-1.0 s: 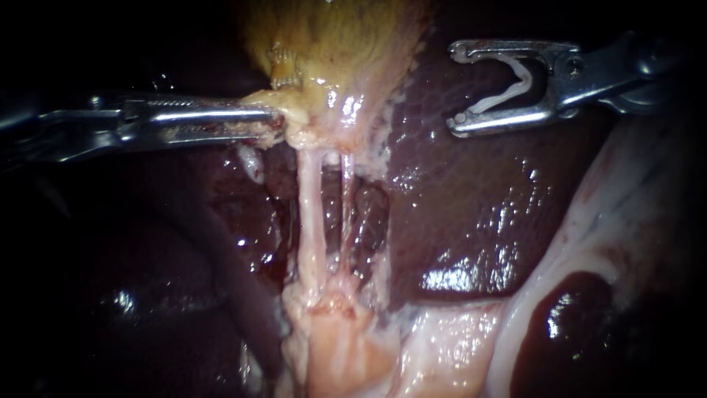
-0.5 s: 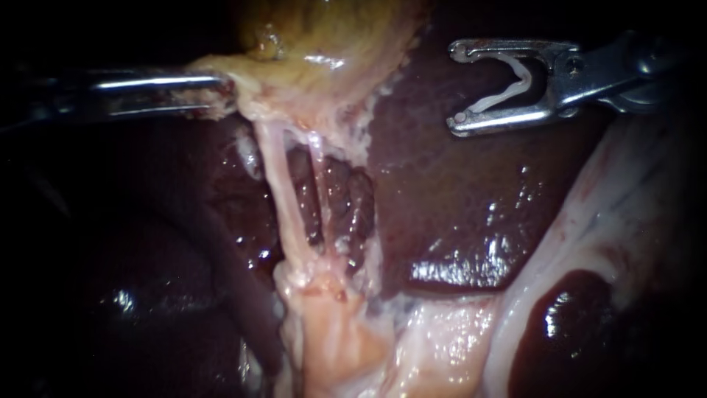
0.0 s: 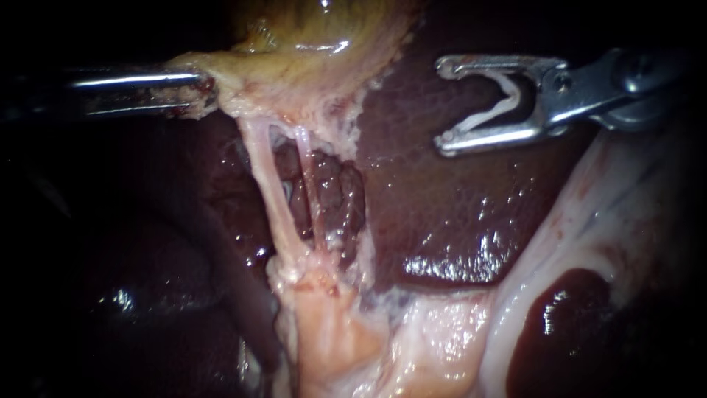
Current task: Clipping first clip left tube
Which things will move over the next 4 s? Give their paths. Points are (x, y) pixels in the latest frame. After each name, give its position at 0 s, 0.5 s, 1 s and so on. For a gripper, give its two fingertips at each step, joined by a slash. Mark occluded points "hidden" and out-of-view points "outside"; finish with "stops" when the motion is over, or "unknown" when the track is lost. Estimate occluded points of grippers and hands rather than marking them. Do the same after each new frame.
white surgical clip: (486, 102) (401, 197) (343, 235) (321, 238) (293, 255) (281, 286) (273, 303) (268, 300) (266, 294)
left gripper: (213, 81)/(213, 103) (213, 82)/(213, 104) (213, 85)/(213, 107) (214, 87)/(214, 109) (217, 89)/(217, 111) (220, 94)/(220, 115) stops
right gripper: (439, 66)/(437, 145) (352, 156)/(349, 241) (300, 205)/(296, 281) (284, 209)/(278, 279) (253, 230)/(252, 298) (239, 262)/(240, 331) (230, 284)/(230, 339) (225, 288)/(224, 319) (222, 285)/(222, 302)

